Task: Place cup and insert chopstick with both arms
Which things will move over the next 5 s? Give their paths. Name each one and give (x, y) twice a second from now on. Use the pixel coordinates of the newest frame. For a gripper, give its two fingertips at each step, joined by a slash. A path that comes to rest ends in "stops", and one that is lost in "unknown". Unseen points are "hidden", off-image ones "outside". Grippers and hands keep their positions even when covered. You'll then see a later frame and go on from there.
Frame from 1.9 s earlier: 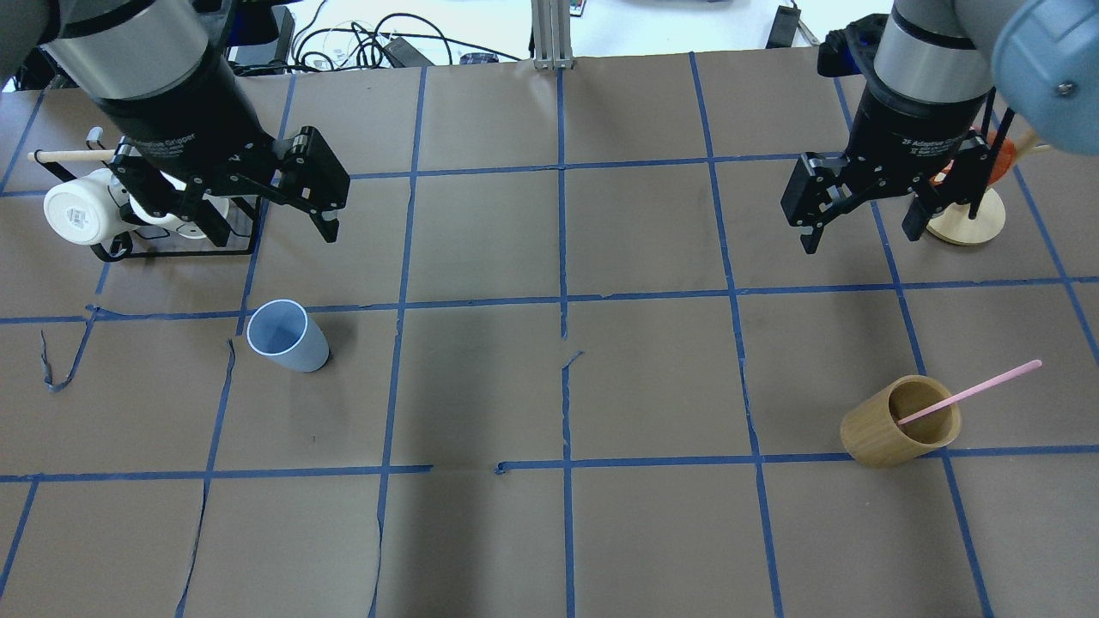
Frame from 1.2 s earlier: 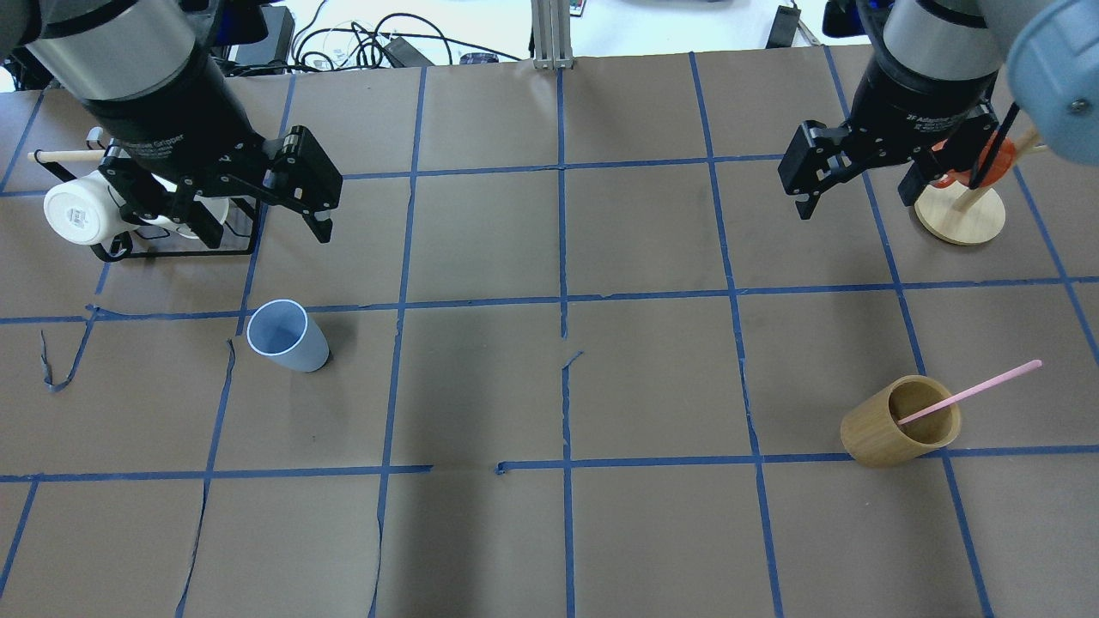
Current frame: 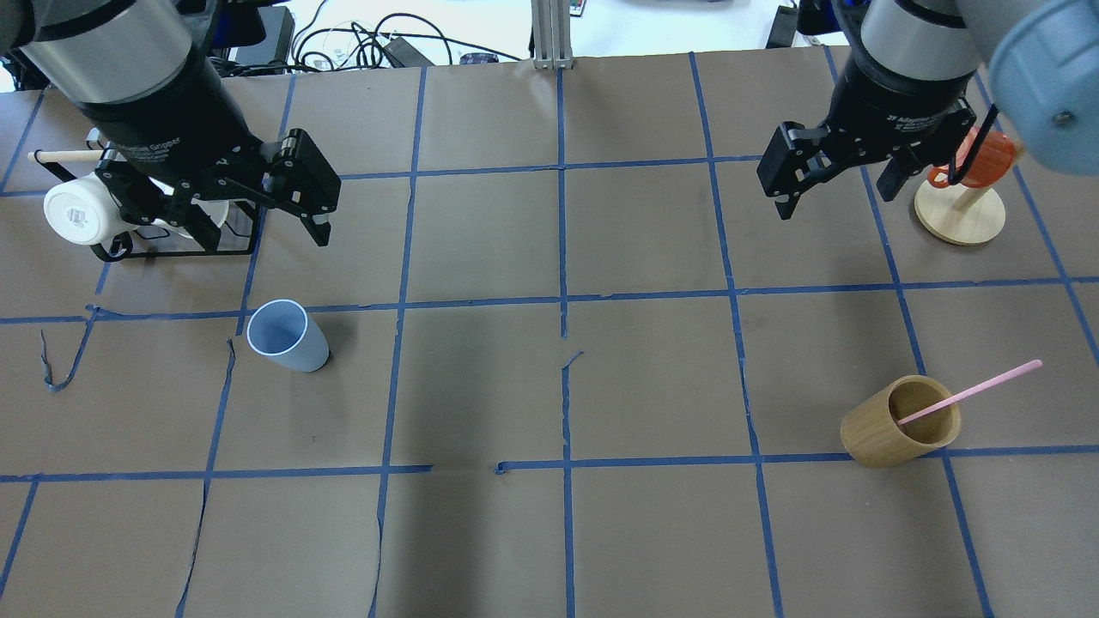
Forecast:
robot's left gripper: (221, 241)/(322, 235) (220, 245)/(321, 238) (219, 252)/(321, 246) (219, 262)/(321, 256) (218, 268)/(320, 262) (217, 282)/(319, 276) (215, 288)/(317, 282) (206, 294)/(307, 290) (180, 307)/(272, 308) (204, 338)/(285, 347) (260, 336)/(322, 361)
robot's right gripper: (785, 209)/(878, 194) (787, 208)/(881, 193) (788, 212)/(882, 196) (791, 214)/(886, 198) (792, 217)/(886, 201) (794, 220)/(887, 202) (806, 240)/(898, 224) (890, 279)/(980, 263) (997, 378)/(1076, 346) (1007, 429)/(1078, 396) (1017, 432)/(1058, 413)

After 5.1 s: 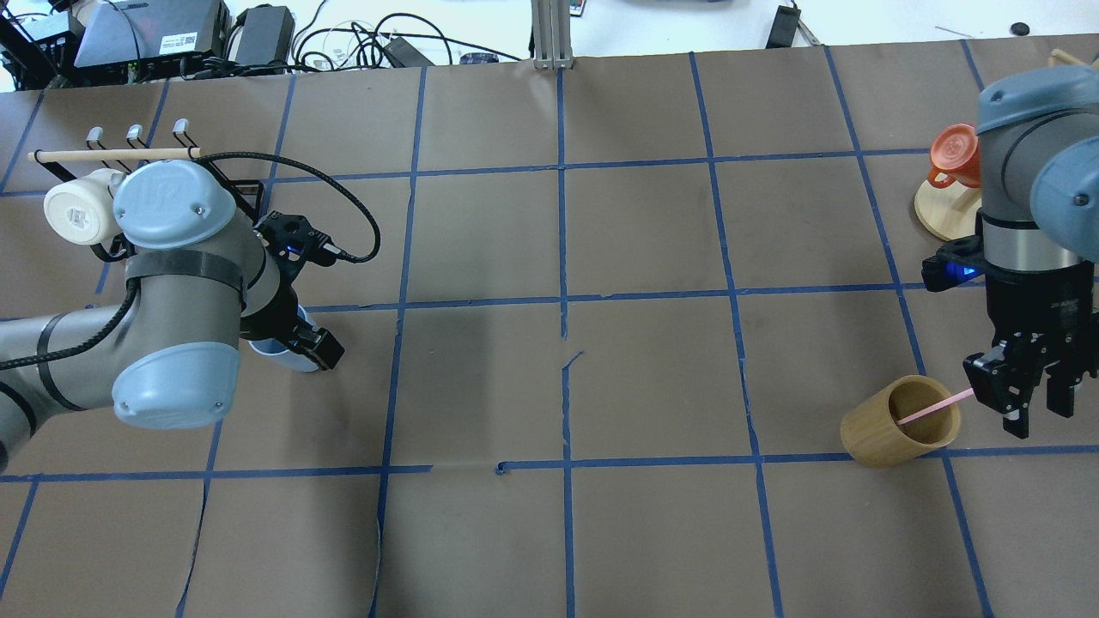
pink chopstick: (958, 397) (958, 397) (958, 397) (958, 397) (957, 394) (953, 384) (951, 378) (954, 374) (959, 370) (963, 366) (975, 353)
robot's left gripper: (268, 329)/(326, 358) (291, 296)/(339, 335) (298, 299)/(339, 333) (317, 316)/(320, 319) (317, 317)/(318, 319) (300, 297)/(316, 309) (266, 292)/(284, 304) (270, 307)/(291, 317) (258, 302)/(307, 323) (277, 324)/(322, 340) (301, 339)/(304, 340)
robot's right gripper: (1016, 431)/(1057, 412) (1009, 410)/(1053, 389) (1005, 401)/(1047, 382) (1008, 400)/(1038, 387) (1009, 400)/(1033, 390) (1008, 390)/(1011, 389) (1002, 390)/(1005, 389) (1013, 387)/(1016, 386) (1027, 384)/(1030, 383) (1035, 381)/(1038, 380) (1048, 368)/(1051, 367)

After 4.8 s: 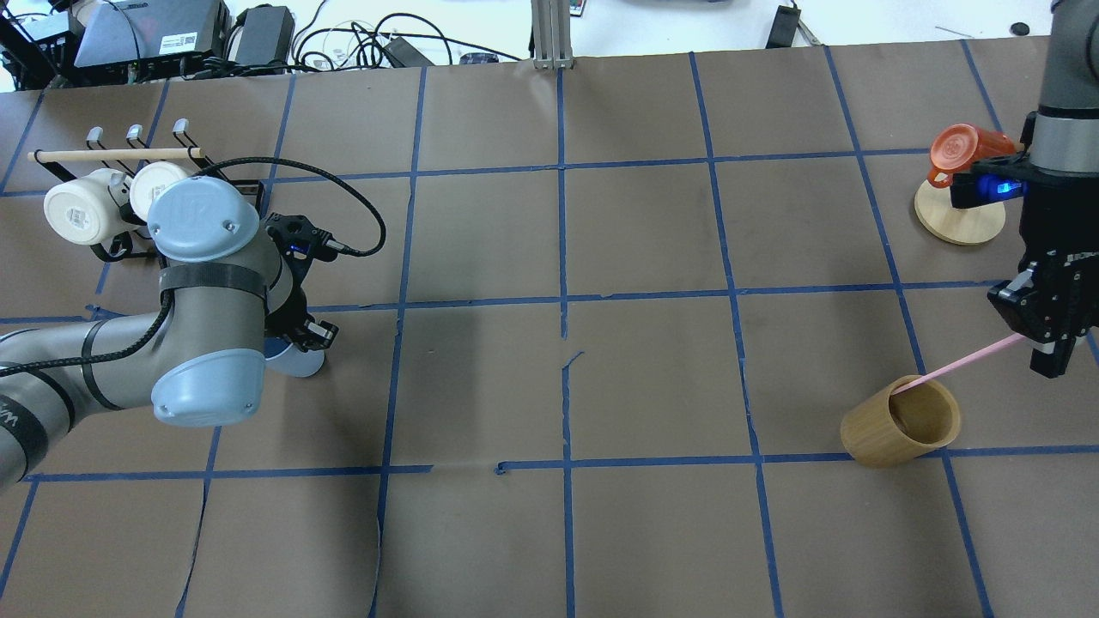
light blue cup: (288, 340) (317, 334) (409, 340) (524, 333) (577, 323) stops
pink chopstick: (970, 359) (983, 342) (994, 325) (985, 311) (963, 299) (912, 289) (844, 279) (761, 271) (655, 245) (602, 261) (584, 277)
robot's left gripper: (297, 337)/(309, 341) (313, 337)/(316, 338) (432, 341)/(436, 341) (569, 319)/(572, 318) (602, 314)/(607, 312) (572, 310)/(629, 289) (494, 287)/(569, 285) (382, 279)/(473, 291) (281, 275)/(380, 283) (215, 236)/(313, 230) (214, 237)/(311, 231)
robot's right gripper: (1044, 372)/(1048, 372) (1060, 362)/(1064, 361) (1081, 346)/(1085, 345) (1079, 332)/(1083, 331) (1025, 322)/(1028, 322) (987, 313)/(991, 314) (887, 301)/(891, 302) (762, 293)/(766, 294) (630, 266)/(634, 268) (572, 252)/(575, 255) (563, 261)/(565, 263)

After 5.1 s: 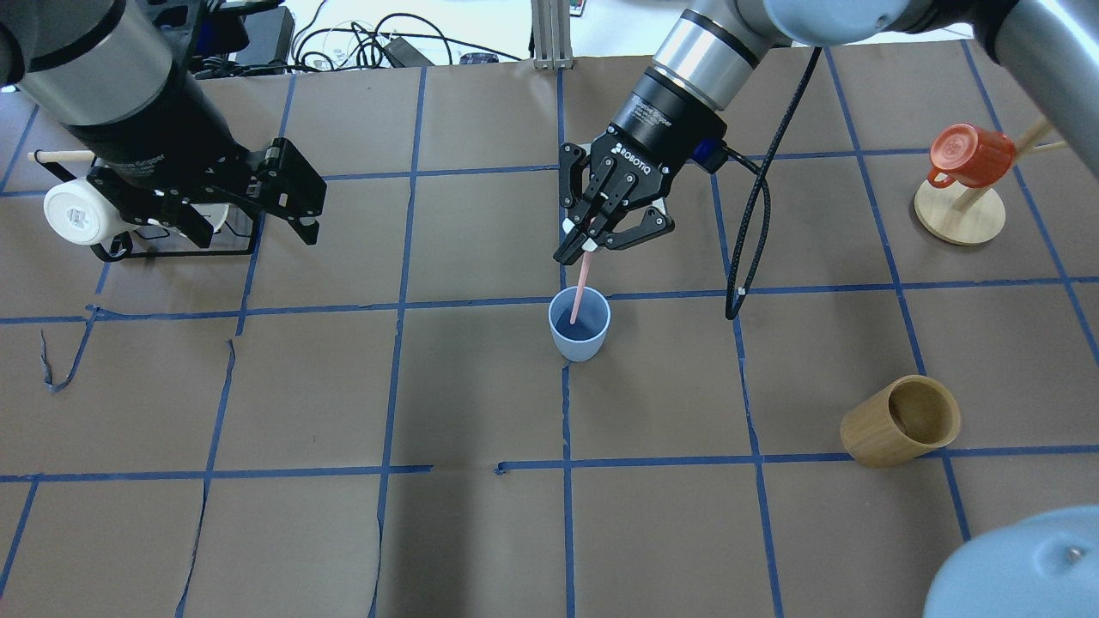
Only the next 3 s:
robot's left gripper: (214, 237)/(311, 232) (213, 237)/(310, 234) (214, 240)/(311, 236) (214, 241)/(311, 236) (214, 242)/(311, 238) (214, 250)/(311, 247) (214, 268)/(311, 265)
robot's right gripper: (562, 261)/(565, 263) (555, 252)/(575, 271) (571, 212)/(640, 265) (678, 200)/(765, 212) (742, 171)/(828, 161) (771, 177)/(863, 162) (775, 188)/(868, 173)

